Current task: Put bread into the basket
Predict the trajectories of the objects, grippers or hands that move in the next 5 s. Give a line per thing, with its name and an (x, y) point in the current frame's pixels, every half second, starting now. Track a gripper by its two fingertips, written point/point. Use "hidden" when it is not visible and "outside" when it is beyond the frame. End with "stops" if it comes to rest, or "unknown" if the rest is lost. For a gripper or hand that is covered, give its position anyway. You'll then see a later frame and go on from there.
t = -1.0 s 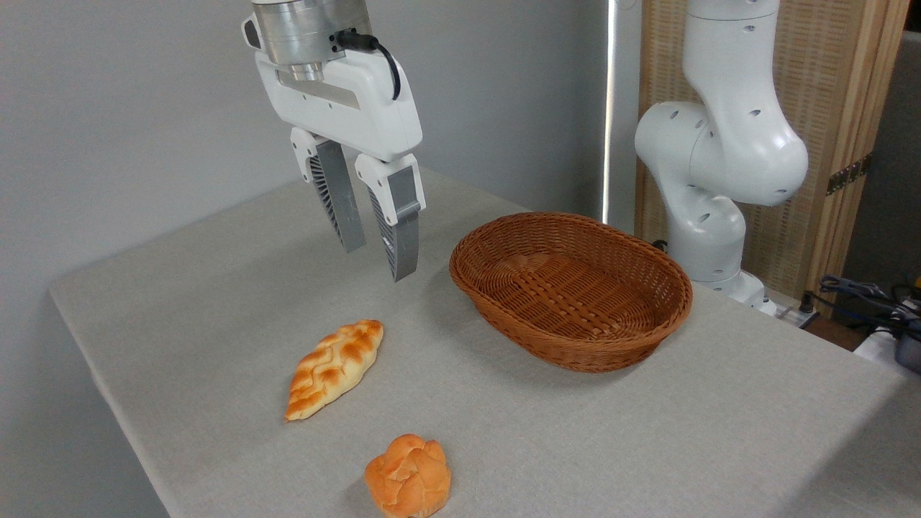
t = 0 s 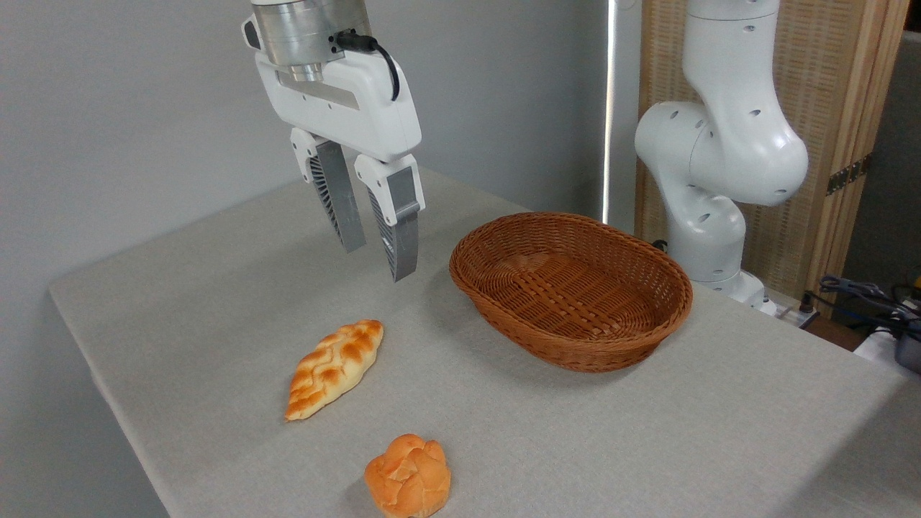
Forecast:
long braided bread: (332, 368) (332, 368) (332, 368) (332, 368) (332, 368) (332, 368) (331, 368) (338, 331) (468, 243) (512, 249) (532, 260)
white gripper with gray fingers: (355, 249)/(404, 276) (341, 278)/(391, 306) (326, 306)/(378, 335) (314, 331)/(367, 360) (318, 338)/(369, 367) (322, 345)/(371, 374) (331, 351)/(364, 368) (337, 308)/(368, 322) (471, 226)/(495, 240) (514, 234)/(535, 249) (527, 236)/(551, 256)

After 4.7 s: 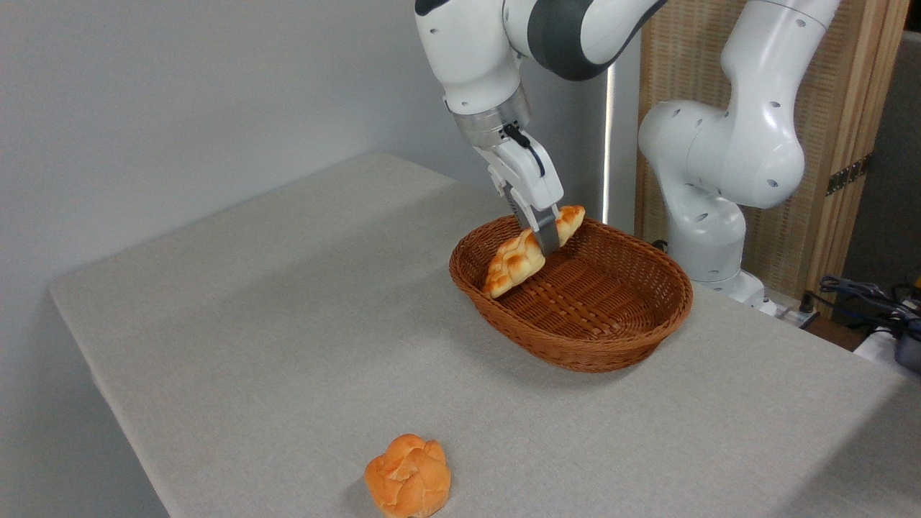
long braided bread: (530, 252) (534, 265) (538, 276) stops
white gripper with gray fingers: (531, 237)/(551, 252) (525, 236)/(551, 259) (502, 223)/(535, 254) (410, 184)/(449, 219) (341, 202)/(385, 237) (338, 205)/(385, 237) (351, 209)/(399, 239) (357, 213)/(406, 242) (363, 216)/(413, 245) (366, 220)/(419, 250) (368, 233)/(424, 262)

